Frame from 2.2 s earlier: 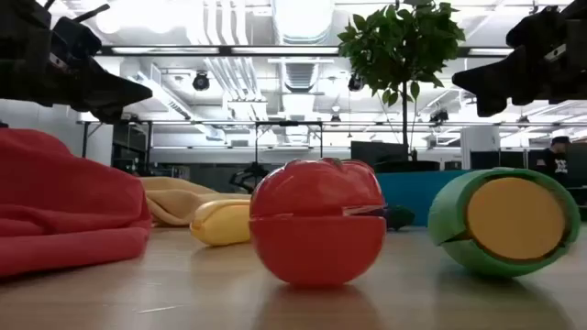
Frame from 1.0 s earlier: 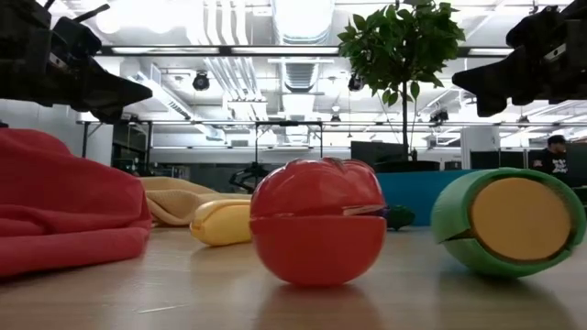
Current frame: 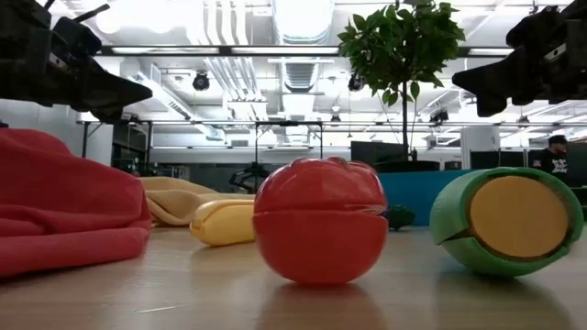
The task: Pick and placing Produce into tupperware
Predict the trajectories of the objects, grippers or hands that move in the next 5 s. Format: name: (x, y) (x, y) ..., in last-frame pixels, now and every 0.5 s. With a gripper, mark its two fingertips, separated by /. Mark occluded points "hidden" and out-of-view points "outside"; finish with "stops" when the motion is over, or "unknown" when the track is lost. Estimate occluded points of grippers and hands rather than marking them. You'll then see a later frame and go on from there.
robot's left gripper: (147, 89)/(147, 89) (147, 89)/(147, 89) (147, 89)/(147, 89) (147, 89)/(147, 89) (147, 89)/(147, 89) (148, 88)/(148, 88) (148, 82)/(148, 82) (151, 73)/(147, 68) (157, 26)/(142, 3) (163, 28)/(150, 7) (163, 27)/(150, 7)
robot's right gripper: (452, 80)/(452, 80) (452, 80)/(452, 80) (452, 80)/(452, 80) (452, 80)/(452, 80) (452, 80)/(452, 80) (452, 80)/(452, 80) (452, 79)/(452, 79) (463, 53)/(454, 66) outside (457, 30)/(445, 54) (395, 56)/(393, 77)

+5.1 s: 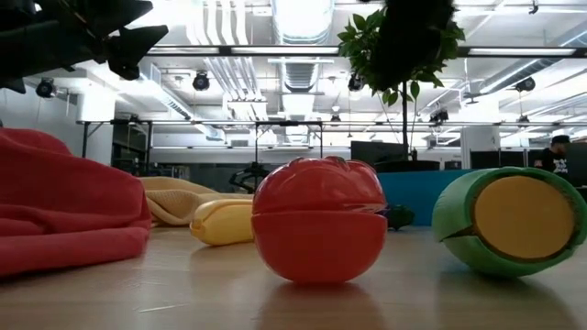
dark green toy cucumber: (383, 217) (383, 217) (383, 217) (383, 217) (384, 216) (377, 179) (393, 133) (431, 132) (453, 161) hidden hidden
robot's right gripper: (374, 74)/(379, 88) (359, 138)/(370, 140) (372, 194)/(382, 187) (376, 228)/(386, 218) (377, 227)/(382, 222) (374, 203)/(379, 200) (377, 116)/(382, 117) (431, 143)/(434, 141) (451, 181)/(454, 176) (451, 193)/(454, 188) (451, 195)/(456, 187)

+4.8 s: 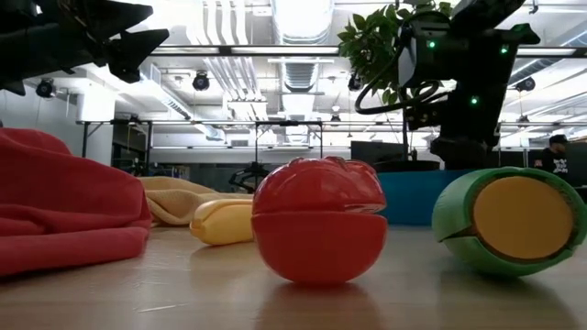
orange-brown toy produce: hidden hidden hidden hidden hidden hidden hidden hidden hidden (550, 137) (473, 61)
robot's right gripper: (451, 194)/(455, 187) (442, 182)/(448, 178) (483, 31)/(476, 56) outside outside outside outside outside outside (524, 125)/(527, 127) (466, 61)/(468, 65)

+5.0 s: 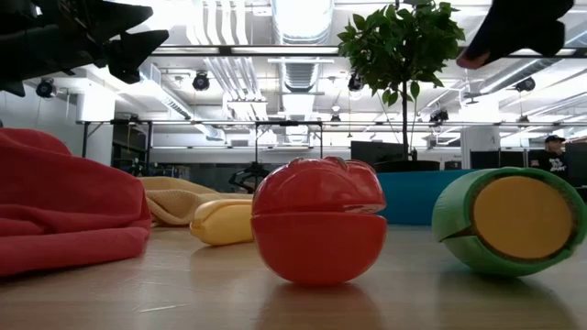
orange-brown toy produce: (473, 58) (462, 114) (467, 144) (471, 167) hidden hidden hidden hidden hidden hidden hidden
robot's right gripper: (467, 59)/(470, 64) (457, 116)/(460, 117) (461, 144)/(465, 144) (466, 167)/(470, 167) (467, 171)/(474, 170) (463, 168)/(473, 168) (429, 68)/(433, 78) outside/(493, 27) (538, 110)/(533, 135) (561, 201)/(557, 198) (549, 227)/(547, 217)

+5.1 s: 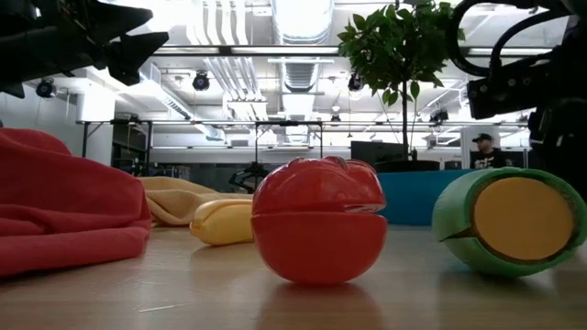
dark red toy produce: hidden hidden hidden hidden hidden (451, 147) (458, 159) (463, 169) hidden hidden hidden
robot's right gripper: (551, 234)/(548, 222) (553, 240)/(550, 230) (553, 235)/(552, 232) (510, 170)/(511, 171) (434, 99)/(435, 101) (452, 155)/(454, 155) (459, 168)/(461, 167) (466, 172)/(468, 171) (461, 171)/(469, 168) (513, 57)/(516, 80) outside

